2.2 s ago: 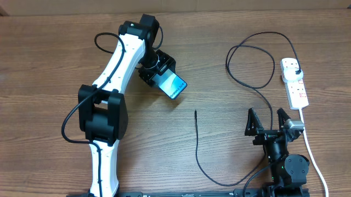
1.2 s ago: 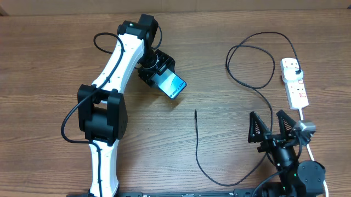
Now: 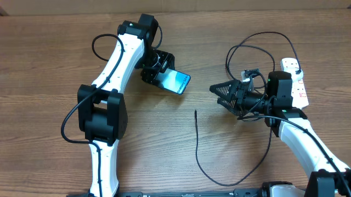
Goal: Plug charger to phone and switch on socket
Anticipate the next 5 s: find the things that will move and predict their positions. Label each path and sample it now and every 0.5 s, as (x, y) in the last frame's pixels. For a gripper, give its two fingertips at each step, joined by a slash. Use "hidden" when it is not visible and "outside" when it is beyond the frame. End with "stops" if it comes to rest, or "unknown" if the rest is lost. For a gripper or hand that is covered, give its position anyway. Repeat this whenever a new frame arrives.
blue-screen Galaxy smartphone: (173, 80) (186, 83) (197, 90) (206, 95) (206, 95) (208, 96) (209, 97) (210, 97) (210, 97) (208, 93) (205, 88)
robot's left gripper: (165, 87)/(173, 71) (178, 90)/(187, 73) (194, 96)/(204, 80) (200, 100)/(212, 84) (202, 101)/(213, 85) (202, 101)/(213, 86) (202, 102)/(213, 87) (202, 102)/(213, 86) (202, 102)/(213, 87) (199, 105)/(215, 84) (185, 94)/(202, 74)
robot's right gripper: (211, 89)/(218, 100) (202, 92)/(212, 103) (203, 91)/(214, 102) (207, 92)/(216, 100) (210, 94)/(215, 99) (211, 95)/(214, 99) (213, 97)/(215, 99) stops

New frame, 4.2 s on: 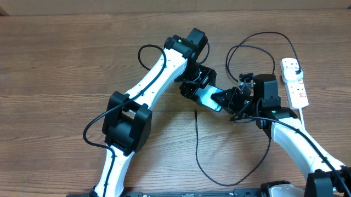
blue-screen Galaxy smartphone: (210, 97) (207, 91) (204, 86) (201, 80) (200, 66) (204, 60) (209, 58) (211, 56) stops
robot's left gripper: (202, 102)/(213, 87) (197, 102)/(213, 82) (175, 84)/(191, 62) (170, 71)/(187, 46) (172, 64)/(187, 38) (182, 65)/(198, 39) (188, 65)/(204, 40) (188, 65)/(203, 40) (189, 62)/(200, 42) (193, 59)/(204, 40) (190, 62)/(207, 38)
robot's right gripper: (213, 98)/(214, 98) (215, 99)/(215, 99) (214, 92)/(214, 92) (209, 83)/(209, 83) (209, 66)/(209, 67) (211, 64)/(211, 64) (212, 62)/(212, 62) (214, 58)/(214, 58) stops

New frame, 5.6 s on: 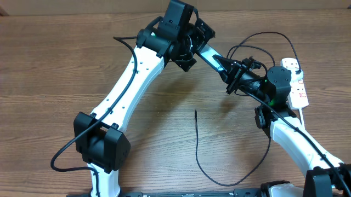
blue-screen Galaxy smartphone: (211, 56) (211, 56) (213, 55) (214, 53) (214, 53) (214, 53) (214, 53) (212, 53) (209, 54) (162, 56) (149, 60)
robot's left gripper: (195, 60)/(212, 36) (198, 61)/(215, 37) (201, 57)/(217, 33) (204, 52)/(214, 38) (207, 48)/(212, 40) (210, 43)/(212, 41) (211, 42)/(212, 41) (209, 45)/(210, 44) (201, 41)/(202, 41) (162, 45)/(162, 45) (160, 53)/(160, 53)
robot's right gripper: (213, 59)/(213, 59) (214, 59)/(214, 59) (216, 57)/(216, 57) (217, 54)/(217, 54) (217, 54)/(217, 54) (216, 54)/(216, 54) (217, 54)/(216, 55) (219, 50)/(214, 58) (223, 42)/(209, 66) (215, 49)/(206, 71) (202, 68)/(205, 80)

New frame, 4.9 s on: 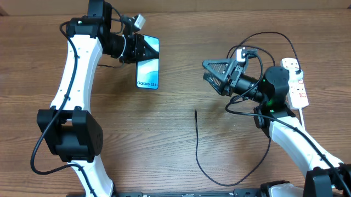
blue-screen Galaxy smartphone: (148, 62) (154, 53) (155, 50) (155, 50) (155, 49) (155, 49) (155, 49) (150, 36) (144, 21) (148, 8) (164, 7)
black charger cable: (256, 91) (256, 91) (256, 91) (256, 91) (256, 91) (256, 91) (256, 91) (247, 90) (237, 88) (233, 83) (232, 80)
robot's left gripper: (158, 55)/(158, 55) (165, 45)/(165, 45) (167, 42)/(167, 42) (167, 42)/(167, 42) (167, 41)/(167, 41) (167, 40)/(167, 40) (166, 40)/(167, 40) (161, 18)/(161, 18) (152, 4)/(152, 4) outside outside
robot's right gripper: (204, 64)/(205, 75) (202, 72)/(214, 86) (193, 95)/(217, 103) (189, 114)/(213, 118) (193, 116)/(209, 118) (194, 119)/(200, 120) (197, 119)/(197, 119) (172, 108)/(172, 108) (162, 82)/(162, 82) (163, 61)/(163, 61) (167, 48)/(167, 48)

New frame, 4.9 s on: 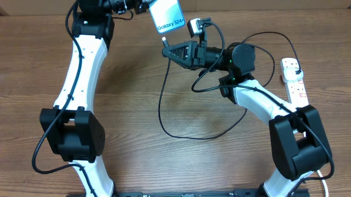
robot's right gripper: (165, 50)/(165, 50) (171, 44)/(171, 44) stops

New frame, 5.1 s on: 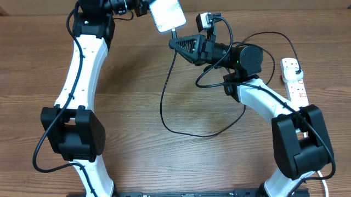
blue-screen Galaxy smartphone: (166, 8) (165, 9) (165, 13) (152, 14) (140, 16) (158, 39) (176, 62) (188, 80) stops
black charger cable: (232, 78) (232, 78) (232, 79) (228, 79) (225, 79) (225, 85) (226, 91) (227, 95) stops
robot's left gripper: outside outside outside outside outside (148, 25)/(148, 25) (182, 55)/(182, 55) (194, 74)/(194, 74) (193, 72)/(193, 72) (192, 72)/(193, 71) (190, 73)/(196, 69)
robot's right gripper: (172, 42)/(172, 42) (171, 43)/(171, 43) (170, 45)/(170, 45) (175, 39)/(169, 46) (184, 41)/(186, 59) (211, 67)/(222, 84) (233, 59)/(250, 76) (234, 68)/(253, 83) stops

